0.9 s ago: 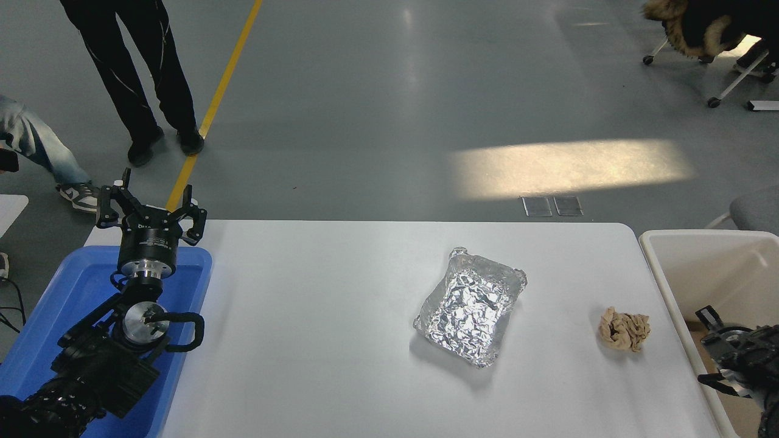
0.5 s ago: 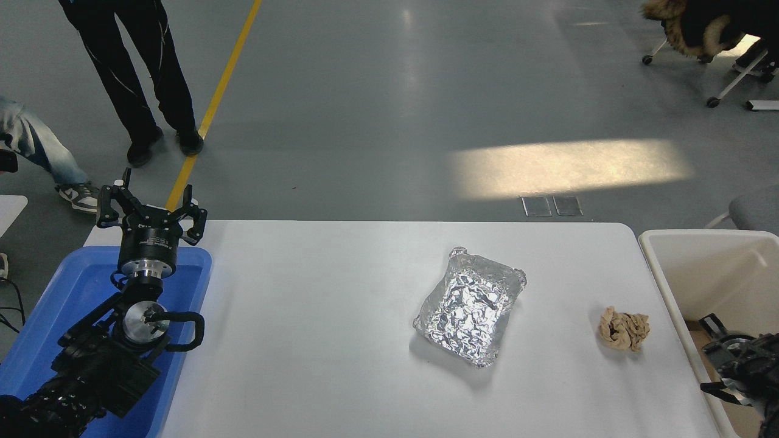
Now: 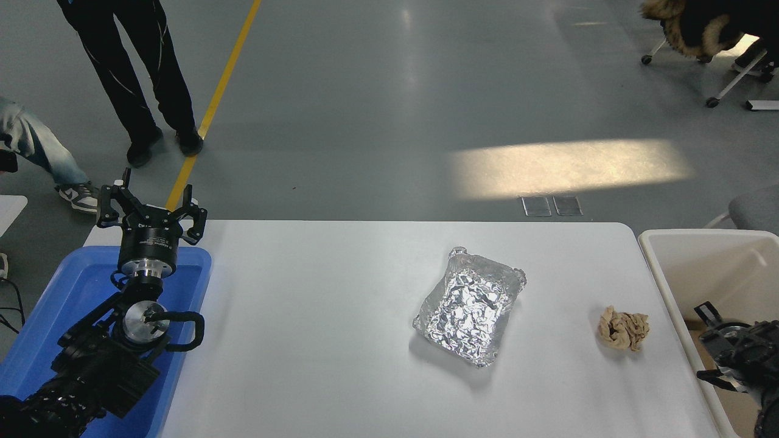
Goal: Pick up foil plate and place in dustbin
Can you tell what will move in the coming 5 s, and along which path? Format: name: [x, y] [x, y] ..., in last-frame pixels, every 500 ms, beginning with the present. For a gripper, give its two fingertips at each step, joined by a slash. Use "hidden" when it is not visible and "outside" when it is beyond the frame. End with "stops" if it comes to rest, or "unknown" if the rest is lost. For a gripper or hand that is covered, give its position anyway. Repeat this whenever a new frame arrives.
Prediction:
silver foil plate: [470, 307] [470, 307] [470, 307] [470, 307] [470, 307] [470, 307] [470, 307] [470, 307] [469, 308] [467, 297] [475, 260]
robot's right gripper: [723, 327]/[723, 327] [702, 267]/[726, 294] [623, 201]/[671, 237] [545, 181]/[611, 207] [516, 221]/[580, 239] [495, 269]/[544, 291] [496, 300]/[538, 324] [506, 319]/[526, 331] [512, 327]/[512, 327] [502, 312]/[502, 312] [513, 263]/[513, 263]

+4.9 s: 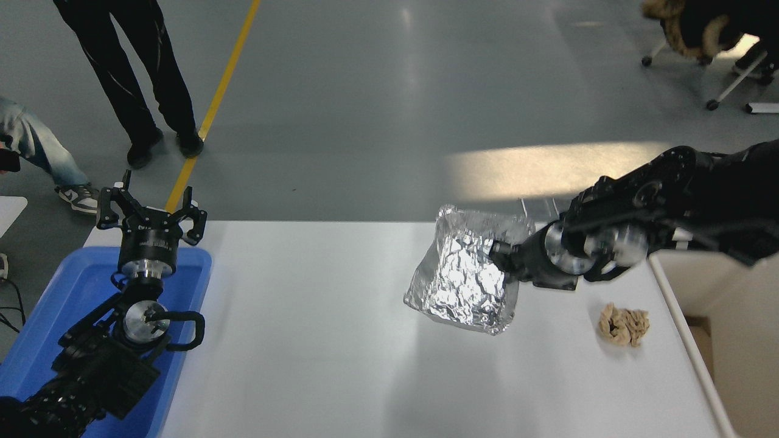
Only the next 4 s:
silver foil plate: [469, 269] [493, 232] [532, 205] [629, 219] [704, 256] [746, 299] [738, 337] hidden hidden
robot's right gripper: [512, 278]/[512, 278] [529, 220]/[529, 220] [583, 213]/[583, 213] [668, 238]/[668, 238] [749, 286]/[749, 286] outside outside [752, 281]/outside [658, 232]/[704, 269]

